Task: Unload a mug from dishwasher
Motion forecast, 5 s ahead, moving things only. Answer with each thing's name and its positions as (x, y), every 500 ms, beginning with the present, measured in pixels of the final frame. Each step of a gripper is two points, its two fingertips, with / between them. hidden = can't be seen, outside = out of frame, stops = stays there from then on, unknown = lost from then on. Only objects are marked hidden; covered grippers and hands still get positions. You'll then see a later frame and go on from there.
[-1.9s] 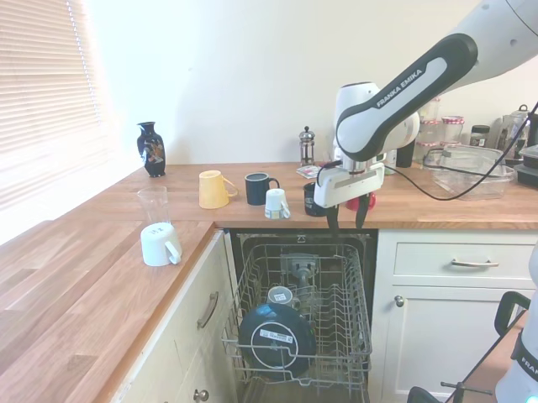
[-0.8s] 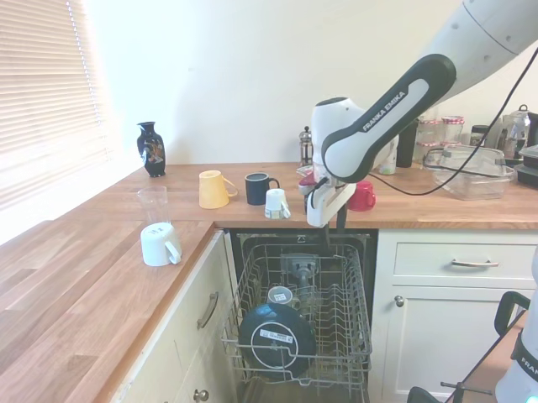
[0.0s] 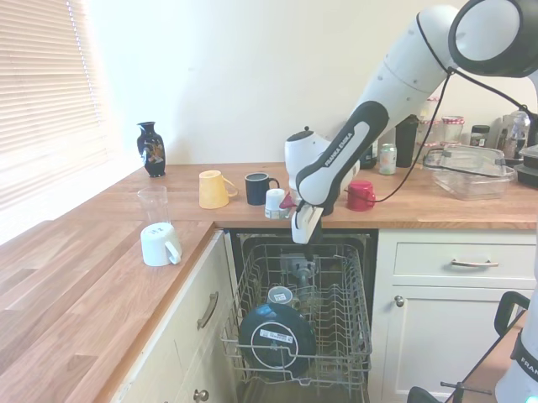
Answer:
gripper: (317, 243)/(310, 261) (325, 261)/(323, 281) (323, 278)/(325, 299) (309, 283)/(309, 304) (299, 295)/(299, 316) (297, 299)/(297, 320) (296, 302)/(297, 322) (293, 307)/(294, 327) (294, 308)/(294, 326) (292, 315)/(292, 325) (292, 317)/(292, 319)

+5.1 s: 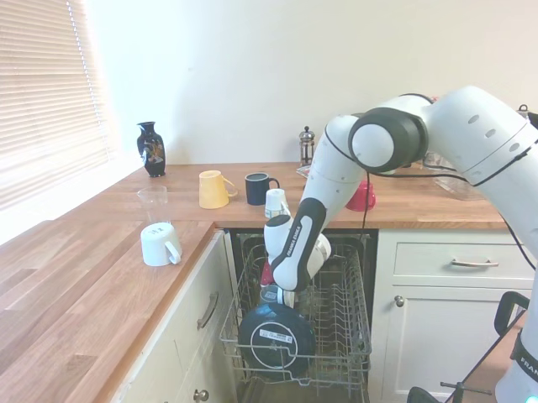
blue-gray mug: (273, 301) (270, 299) (269, 292) (267, 279) (265, 262) (261, 245) (257, 228) (259, 209) (261, 189) (261, 175) (250, 182)
gripper: (292, 317)/(292, 319) (290, 313)/(290, 315) (288, 298)/(288, 300) (285, 284)/(284, 286) (281, 269)/(280, 271) (279, 252)/(278, 254) (274, 236)/(273, 237) (274, 215)/(272, 217) (278, 192)/(276, 193) (275, 185)/(274, 187) (258, 191)/(256, 193)

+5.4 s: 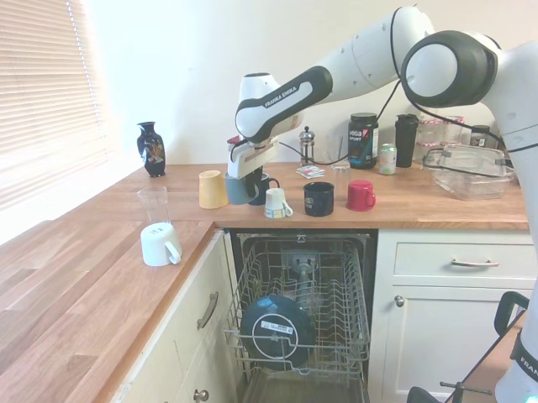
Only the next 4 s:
blue-gray mug: (241, 188) (239, 194) (239, 201) stops
gripper: (255, 194)/(253, 195) (253, 200)/(251, 202) (252, 206)/(251, 207) (252, 210)/(251, 211) (251, 213)/(249, 214) (251, 209)/(249, 210) (252, 202)/(242, 207) (252, 180)/(235, 188) (272, 170)/(255, 179)

